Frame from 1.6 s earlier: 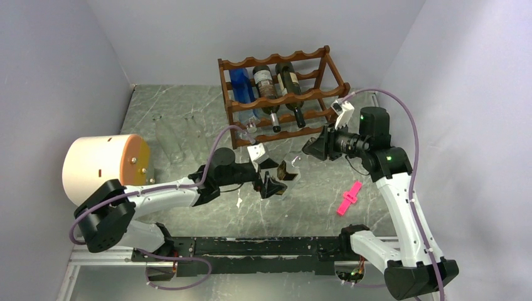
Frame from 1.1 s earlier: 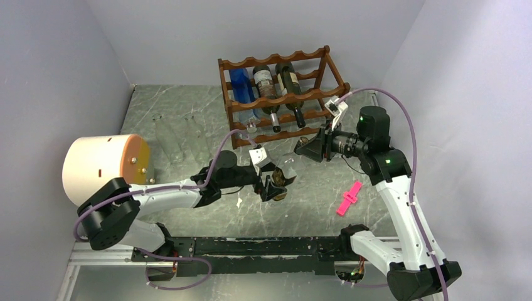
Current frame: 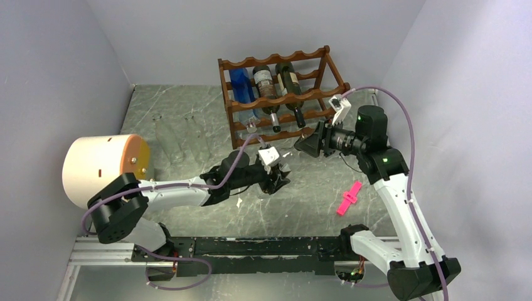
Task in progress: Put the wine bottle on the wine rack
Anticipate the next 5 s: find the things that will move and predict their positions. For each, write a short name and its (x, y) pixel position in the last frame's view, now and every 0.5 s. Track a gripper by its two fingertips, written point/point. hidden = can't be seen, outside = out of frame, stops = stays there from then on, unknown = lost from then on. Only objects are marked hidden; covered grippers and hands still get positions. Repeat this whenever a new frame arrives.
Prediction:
clear bottle with black and gold label: (282, 164) (281, 150) (280, 135) (278, 124) (278, 122) (277, 119) (275, 119) (274, 118) (274, 119) (284, 104) (295, 88)
robot's left gripper: (281, 165)/(290, 180) (275, 148)/(279, 167) (283, 117)/(282, 137) (285, 109)/(279, 125) (286, 108)/(279, 123) (286, 105)/(278, 120) (284, 106)/(276, 122) (282, 106)/(275, 121) (282, 105)/(275, 121) (280, 93)/(276, 116) (264, 80)/(270, 109)
robot's right gripper: (296, 144)/(304, 141) (306, 134)/(318, 128) (306, 135)/(320, 128) (305, 137)/(319, 129) (294, 149)/(306, 143) (289, 152)/(297, 147) (289, 152)/(295, 149) (285, 151)/(293, 147) (288, 151)/(293, 148) (293, 145)/(300, 142) (305, 127)/(313, 125)

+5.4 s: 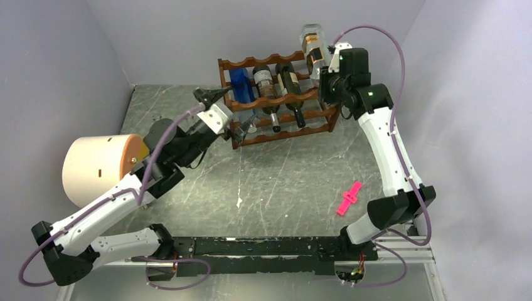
clear bottle with black and gold label: (317, 57) (321, 52) (319, 59) (318, 65) stops
robot's left gripper: (231, 88)/(256, 112) (229, 136)/(251, 149) (236, 143)/(255, 159) (239, 145)/(257, 162) (238, 145)/(256, 162) (238, 146)/(256, 162) (229, 135)/(250, 150) (202, 113)/(229, 125) (157, 102)/(188, 116) (148, 104)/(180, 116) (149, 104)/(181, 116)
robot's right gripper: (319, 93)/(327, 92) (324, 84)/(332, 83) (324, 88)/(331, 87) (324, 89)/(331, 88) (325, 89)/(332, 88) (321, 84)/(334, 82) (323, 72)/(340, 71) (284, 95)/(300, 89) (207, 132)/(223, 121) (180, 130)/(198, 121) (181, 128)/(194, 121)

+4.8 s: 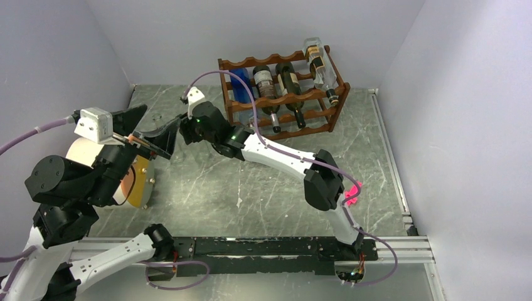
clear glass bottle: (197, 141) (197, 141) (202, 142) (231, 144) (253, 147) (257, 151) (258, 150) (260, 145) (266, 132) (264, 122) (261, 121)
robot's left gripper: (148, 104)/(180, 116) (149, 104)/(181, 117) (155, 108)/(187, 119) (181, 119)/(210, 130) (230, 151)/(248, 169) (247, 156)/(261, 176) (255, 157)/(262, 171) (256, 139)/(263, 156) (255, 113)/(259, 131) (259, 96)/(259, 113) (259, 104)/(257, 119)
robot's right gripper: (181, 130)/(193, 123) (183, 124)/(190, 119) (191, 127)/(199, 122) (227, 125)/(235, 121) (253, 125)/(261, 121) (257, 133)/(265, 128) (256, 136)/(263, 131) (258, 136)/(272, 126) (279, 128)/(296, 118) (276, 121)/(298, 112) (266, 135)/(287, 124)

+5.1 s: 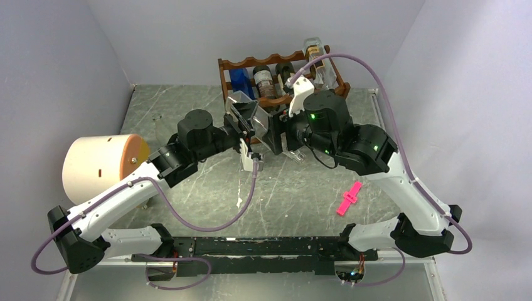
clear glass bottle: (259, 122) (260, 121) (262, 121) (277, 108) (293, 95) (304, 86) (305, 82) (297, 71) stops
robot's left gripper: (258, 104)/(256, 118) (259, 102)/(257, 116) (259, 99)/(257, 113) (258, 90)/(257, 114) (260, 92)/(263, 119) (240, 94)/(263, 116) (228, 138)/(250, 150) (226, 144)/(247, 156) (228, 148)/(248, 161) (228, 147)/(248, 161) (213, 138)/(237, 151)
robot's right gripper: (264, 137)/(284, 126) (260, 139)/(280, 129) (263, 139)/(279, 132) (267, 136)/(283, 129) (283, 121)/(301, 117) (297, 104)/(315, 103) (300, 99)/(316, 98) (294, 76)/(309, 75) (289, 78)/(303, 76) (290, 80)/(304, 79) (288, 79)/(307, 77)

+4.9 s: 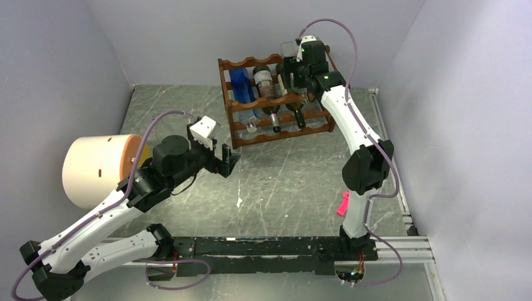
clear glass bottle: (170, 141) (170, 141) (170, 141) (170, 141) (170, 141) (178, 140) (193, 138) (211, 150) (216, 154) (219, 156) (226, 152)
robot's left gripper: (217, 141)/(239, 154) (188, 130)/(217, 136) (160, 131)/(188, 126) (143, 132)/(166, 123) (152, 125)/(165, 121) (157, 120)/(165, 118) (180, 116)/(188, 117) (203, 127)/(208, 130) (205, 130)/(210, 133) (203, 128)/(213, 133) (199, 116)/(214, 129)
robot's right gripper: (287, 80)/(307, 78) (291, 73)/(312, 71) (293, 100)/(313, 93) (291, 120)/(307, 110) (290, 121)/(303, 112) (289, 123)/(302, 115) (275, 128)/(289, 118) (222, 158)/(239, 143) (203, 157)/(221, 142) (203, 154)/(215, 142) (217, 160)/(227, 146)

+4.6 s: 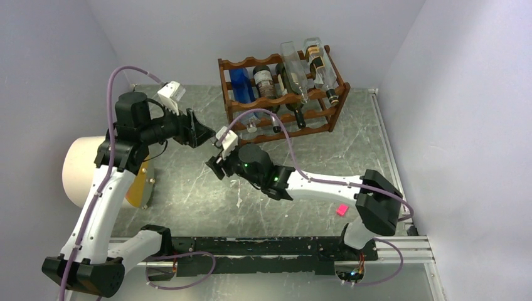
clear glass bottle: (220, 157) (229, 150) (237, 142) (239, 139) (238, 141) (235, 138) (230, 131) (233, 139) (231, 143) stops
robot's left gripper: (201, 125)/(215, 132) (202, 120)/(215, 135) (224, 136)/(225, 158) (235, 150)/(230, 172) (241, 155)/(236, 171) (238, 146)/(237, 164) (221, 121)/(227, 140) (218, 126)/(221, 143) (216, 130)/(218, 145) stops
robot's right gripper: (207, 161)/(218, 149) (225, 151)/(236, 138) (238, 139)/(247, 126) (229, 140)/(236, 125) (230, 140)/(236, 124) (244, 146)/(252, 126) (256, 142)/(268, 122) (248, 131)/(266, 117) (232, 152)/(250, 139) (228, 166)/(242, 154) (230, 167)/(242, 157)

